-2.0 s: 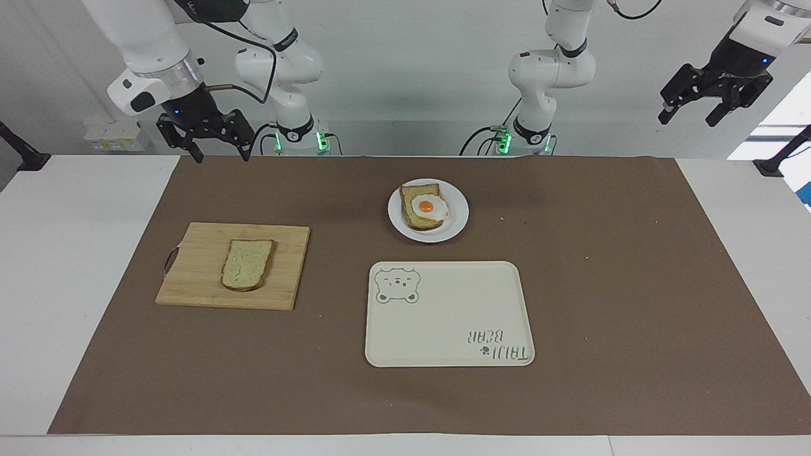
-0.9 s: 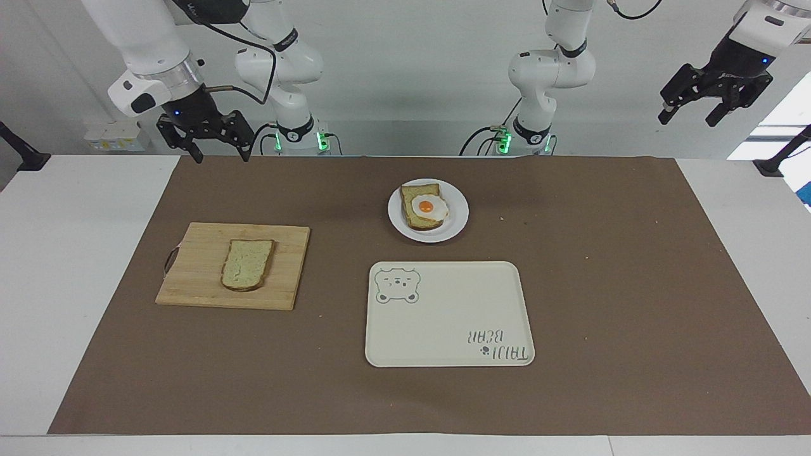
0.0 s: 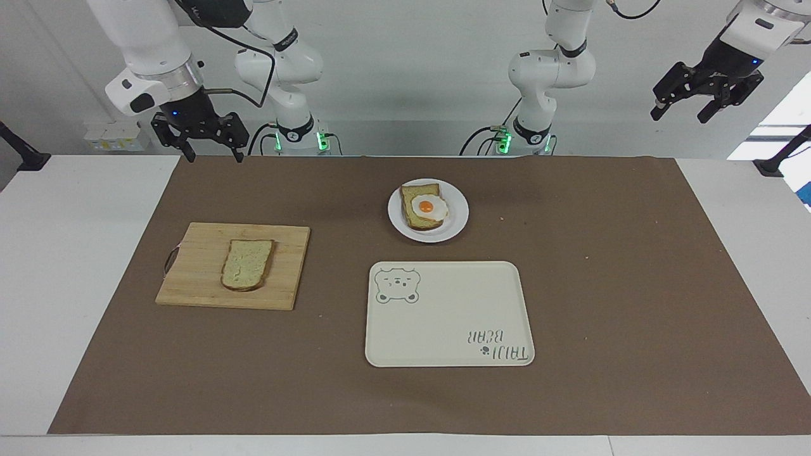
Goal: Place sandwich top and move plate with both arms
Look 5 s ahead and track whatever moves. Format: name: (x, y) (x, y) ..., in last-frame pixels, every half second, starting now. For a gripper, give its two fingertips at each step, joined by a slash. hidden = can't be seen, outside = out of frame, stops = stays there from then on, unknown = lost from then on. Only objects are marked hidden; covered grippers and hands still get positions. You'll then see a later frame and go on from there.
robot's right gripper: (194, 159)/(238, 159) (188, 155)/(234, 156) (188, 160)/(234, 160) (173, 203)/(218, 202) (184, 243)/(226, 242) (195, 256)/(234, 255) (200, 258)/(238, 257) (207, 268)/(242, 267) (216, 269)/(248, 268) (227, 271)/(241, 270) (229, 270)/(233, 270)

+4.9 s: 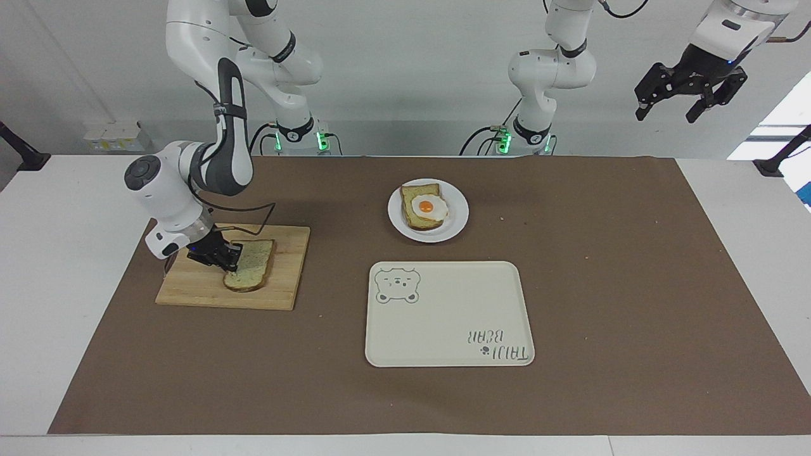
plain bread slice: (250, 265) (250, 265) (250, 257) (256, 244) (287, 235) (347, 222) (405, 208) (435, 195) (434, 193) (434, 199) (434, 203)
robot's right gripper: (229, 270)/(233, 270) (229, 270)/(233, 270) (229, 255)/(232, 255) (233, 241)/(236, 241) (267, 237)/(270, 236) (328, 222)/(331, 221) (391, 206)/(394, 205) (421, 191)/(424, 191) (418, 190)/(421, 189) (421, 201)/(424, 201) (408, 209)/(427, 206)

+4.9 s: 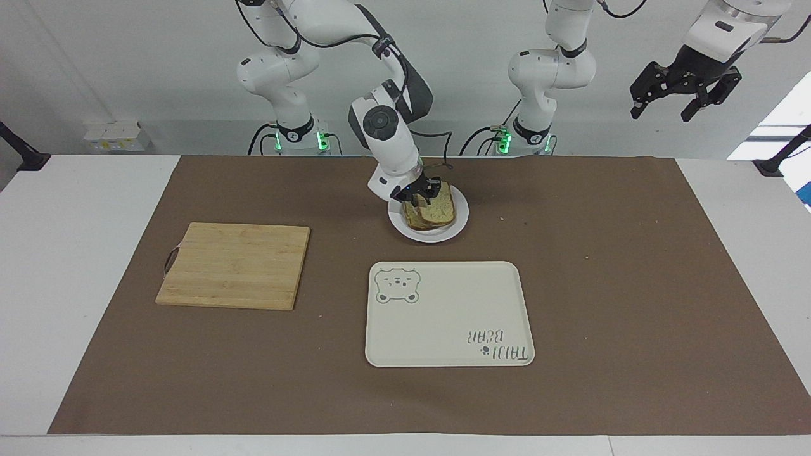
robot's left gripper: (637, 115)/(684, 117) (637, 115)/(684, 117) (639, 115)/(686, 117) (635, 114)/(681, 117) (613, 116)/(655, 124) (564, 146)/(601, 157) (514, 178)/(545, 190) (473, 195)/(500, 206) (462, 199)/(485, 210) (461, 201)/(479, 210) (456, 200)/(470, 208)
robot's right gripper: (415, 204)/(427, 203) (378, 222)/(412, 219) (330, 224)/(366, 221) (292, 204)/(329, 202) (252, 184)/(288, 186) (231, 176)/(265, 181) (201, 170)/(238, 177) (172, 164)/(215, 170) (173, 160)/(219, 164) (176, 148)/(222, 150) (175, 149)/(221, 150)

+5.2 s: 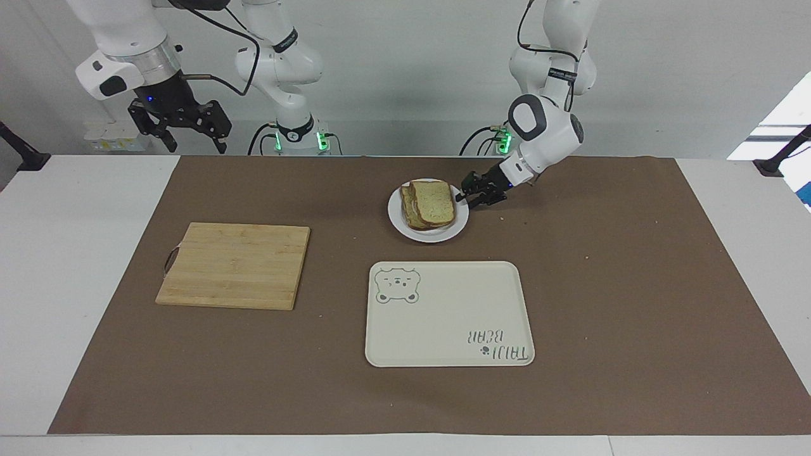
plain bread slice: (432, 203) (432, 203) (432, 203) (432, 203) (428, 201) (427, 201) (439, 209) (443, 210) (458, 269) (463, 294) (464, 298)
round white plate: (428, 210) (428, 210) (428, 210) (428, 210) (424, 210) (423, 209) (435, 217) (440, 219) (455, 280) (459, 304) (459, 307)
bread slice with egg topping: (423, 208) (423, 208) (423, 208) (423, 208) (419, 208) (418, 208) (429, 215) (433, 217) (447, 277) (450, 302) (450, 304)
robot's left gripper: (456, 201)/(469, 207) (456, 202)/(467, 207) (454, 203)/(463, 207) (455, 203)/(462, 207) (454, 203)/(457, 204) (454, 201)/(456, 202) (473, 208)/(474, 208) (495, 232)/(496, 233) (502, 274)/(503, 274) (492, 287)/(492, 288) (505, 287)/(517, 294)

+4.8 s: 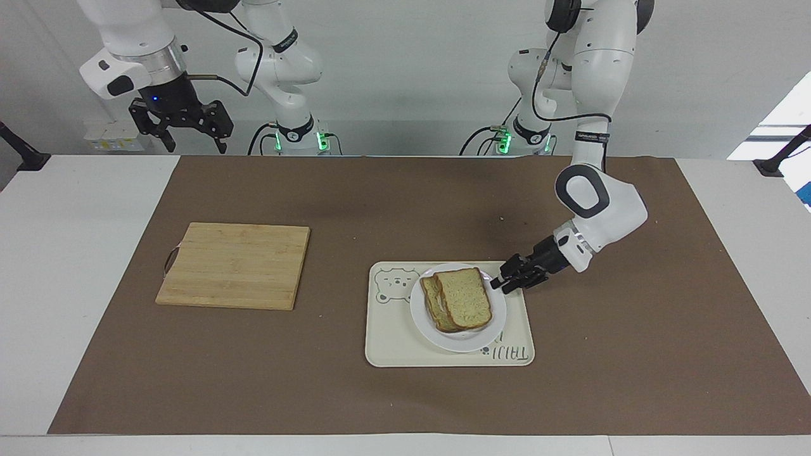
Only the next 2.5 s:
robot's left gripper: (492, 287)/(501, 291) (523, 275)/(540, 284) (586, 240)/(617, 249) (656, 146)/(706, 154) (673, 128)/(723, 131) (663, 121)/(710, 125)

